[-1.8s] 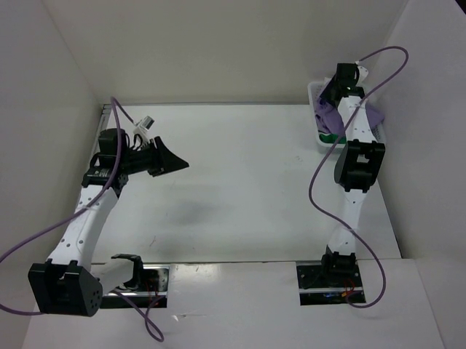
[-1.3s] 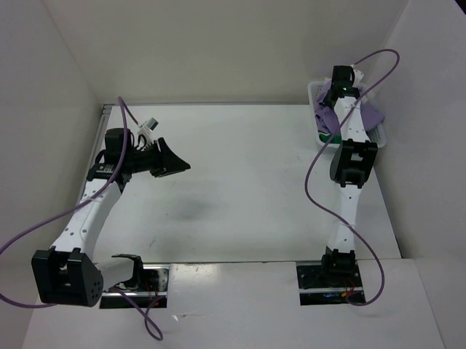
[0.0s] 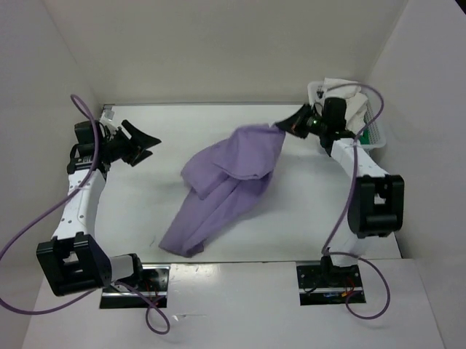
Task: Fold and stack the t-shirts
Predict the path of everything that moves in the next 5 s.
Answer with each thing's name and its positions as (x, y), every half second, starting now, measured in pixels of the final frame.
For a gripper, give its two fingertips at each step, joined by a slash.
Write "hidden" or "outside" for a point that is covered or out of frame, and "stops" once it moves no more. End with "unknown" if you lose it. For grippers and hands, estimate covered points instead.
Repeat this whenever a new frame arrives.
purple t-shirt: (224, 186) (227, 184) (229, 182) (230, 182) (230, 180) (229, 176) (229, 176) (227, 175) (222, 175) (225, 173) (227, 174)
robot's left gripper: (152, 151)/(159, 140) (159, 190)/(172, 180) (163, 215)/(175, 203) (166, 214)/(174, 205) (172, 190)/(172, 190) (171, 174)/(171, 174) (171, 175)/(171, 175) (171, 172)/(171, 172) (163, 127)/(163, 127) (152, 166)/(160, 157) (153, 190)/(159, 182)
robot's right gripper: (278, 124)/(278, 124) (268, 138)/(268, 138) (222, 173)/(231, 172) (223, 170)/(231, 169) (227, 165)/(227, 165) (221, 161)/(227, 161) (220, 161)/(226, 161) (227, 163)/(227, 163) (264, 153)/(264, 153) (284, 174)/(284, 174) (287, 175)/(287, 175)

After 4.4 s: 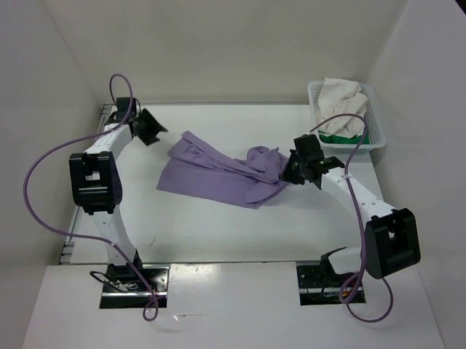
purple t-shirt: (224, 173) (227, 174) (225, 174) (209, 171) (201, 172) (201, 172) (201, 172) (201, 172) (211, 165) (219, 148) (209, 160)
robot's left gripper: (159, 139)/(166, 131) (152, 188)/(158, 180) (164, 188)/(169, 183) (139, 158)/(139, 158) (143, 179)/(143, 179) (147, 183)/(147, 183) (148, 182)/(148, 182) (148, 182)/(148, 182) (151, 142)/(151, 142) (84, 61)/(84, 61) (120, 101)/(120, 101)
robot's right gripper: (281, 177)/(281, 177) (287, 176)/(287, 176) (286, 174)/(286, 174) (284, 175)/(285, 176) (261, 201)/(266, 204) (257, 186)/(261, 188) (258, 187)/(262, 189) (258, 189)/(258, 189) (267, 142)/(267, 142) (374, 41)/(374, 41) (293, 68)/(293, 68)

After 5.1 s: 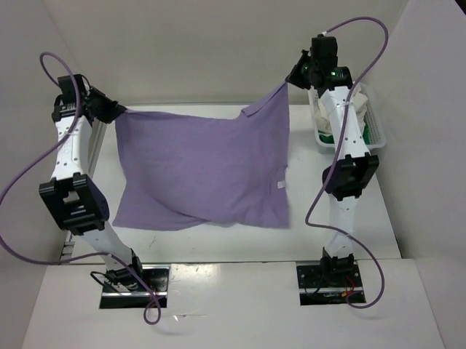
purple t-shirt: (205, 166) (225, 65) (207, 123) (210, 157) (209, 157) (207, 153) (206, 151) (205, 151) (205, 151) (206, 152) (214, 159)
robot's left gripper: (124, 107)/(124, 107) (93, 41)/(93, 41) (122, 140)/(122, 140) (128, 185)/(128, 185) (126, 186)/(126, 186) (123, 178)/(123, 178) (123, 171)/(123, 171) (112, 172)/(115, 160) (125, 198)/(127, 190) (129, 194)/(129, 194) (131, 205)/(134, 198)
robot's right gripper: (288, 76)/(288, 76) outside (310, 146)/(310, 146) (301, 187)/(301, 187) (293, 156)/(293, 156) (283, 139)/(283, 139) (282, 136)/(282, 136) (280, 134)/(286, 138) (285, 184)/(293, 190) (289, 182)/(289, 182) (301, 197)/(301, 197)

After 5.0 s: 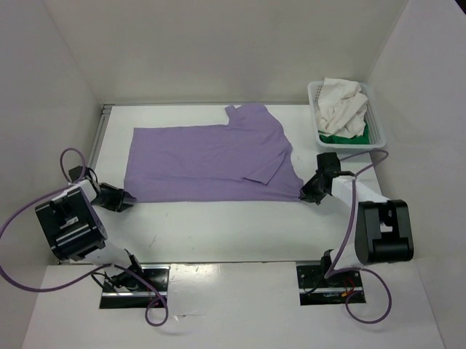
purple t-shirt: (214, 159) (215, 160) (215, 160) (215, 160) (215, 160) (215, 160) (215, 160) (215, 160) (215, 160) (215, 160) (216, 168)
robot's left gripper: (131, 205)/(134, 198) (145, 187)/(145, 187) (182, 185)/(182, 185) (182, 187)/(182, 187) (182, 189)/(182, 189) (177, 189)/(177, 189) (176, 187)/(176, 187) (177, 188)/(177, 188) (177, 188)/(177, 188) (187, 188)/(187, 188) (192, 199)/(192, 199)
robot's right gripper: (301, 197)/(301, 197) (291, 170)/(291, 170) (269, 181)/(269, 181) (271, 182)/(271, 182) (267, 182)/(267, 182) (250, 148)/(250, 148) (261, 170)/(263, 171) (254, 176)/(259, 179) (242, 154)/(246, 156) (252, 169)/(252, 169) (258, 194)/(258, 194)

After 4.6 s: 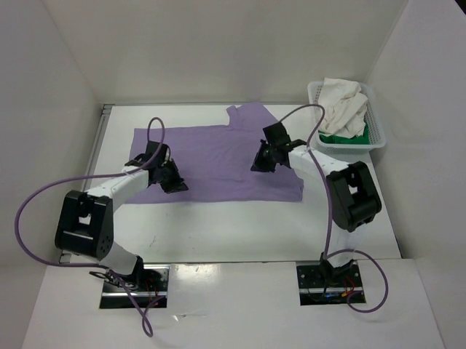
purple t-shirt: (215, 160) (216, 169) (218, 177) stops
robot's left gripper: (187, 188)/(187, 188) (192, 199)/(192, 199) (186, 214)/(188, 212) (138, 149)/(146, 140) (131, 143)/(139, 137) (131, 148)/(138, 143) (136, 146)/(136, 146) (136, 148)/(136, 148) (139, 149)/(139, 149) (140, 149)/(140, 149) (138, 145)/(138, 145)
robot's right gripper: (252, 169)/(252, 169) (258, 194)/(258, 194) (265, 204)/(265, 204) (249, 171)/(249, 171) (248, 175)/(248, 175) (246, 172)/(246, 172) (241, 143)/(248, 145) (259, 113)/(269, 116) (256, 114)/(264, 117) (256, 116)/(256, 116) (262, 115)/(262, 115)

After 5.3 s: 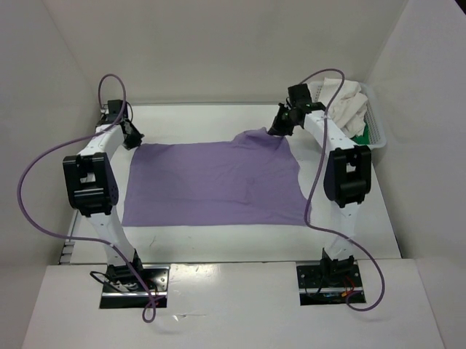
purple t-shirt: (218, 182) (216, 190) (217, 194) (218, 196) (218, 196) (218, 196) (218, 197) (218, 200) (218, 201) (203, 186) (195, 167)
robot's left gripper: (138, 144)/(138, 144) (128, 158)/(128, 158) (124, 168)/(124, 168) (117, 181)/(121, 177) (157, 179)/(161, 176) (167, 185)/(171, 182) (169, 184)/(173, 182) (171, 182)/(175, 179) (187, 179)/(190, 177) (163, 191)/(166, 188) (171, 189)/(178, 184)
robot's right gripper: (269, 133)/(269, 133) (282, 162)/(282, 162) (298, 180)/(298, 180) (299, 187)/(303, 189) (257, 179)/(260, 179) (254, 181)/(261, 181) (260, 185)/(260, 185) (241, 219)/(249, 219) (265, 189)/(265, 189) (253, 175)/(253, 175) (231, 129)/(232, 129)

